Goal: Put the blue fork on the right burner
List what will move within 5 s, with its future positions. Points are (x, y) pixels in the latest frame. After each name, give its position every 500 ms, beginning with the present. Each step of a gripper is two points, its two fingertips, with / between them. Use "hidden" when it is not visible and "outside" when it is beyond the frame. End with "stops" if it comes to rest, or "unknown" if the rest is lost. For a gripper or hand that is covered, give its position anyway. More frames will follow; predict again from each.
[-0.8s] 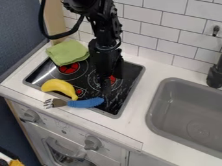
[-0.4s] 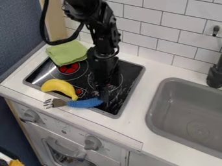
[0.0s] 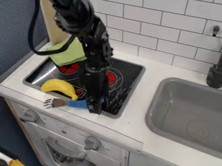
blue-handled fork: (75, 103) (75, 103) (75, 100) (75, 99) (71, 98) (68, 97) (69, 89) (82, 79) (90, 76) (95, 72) (99, 73)
yellow banana: (60, 87) (60, 87) (57, 87) (57, 88) (56, 88) (56, 88) (56, 85) (63, 79) (68, 71) (79, 60) (96, 59)
black robot gripper: (96, 113)/(104, 97) (91, 113)/(97, 97) (91, 105)/(94, 98) (91, 105)/(94, 97) (87, 103)/(90, 95) (83, 102)/(87, 93) (83, 95)/(86, 87) (97, 86)/(102, 76) (104, 82)/(109, 73) (111, 78)/(115, 70) (115, 80)/(119, 71)

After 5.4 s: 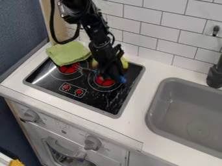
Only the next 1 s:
blue-handled fork: (102, 75) (103, 82) (102, 86)
black robot gripper: (118, 82)/(122, 74) (118, 89)/(125, 79) (116, 92)/(127, 78)

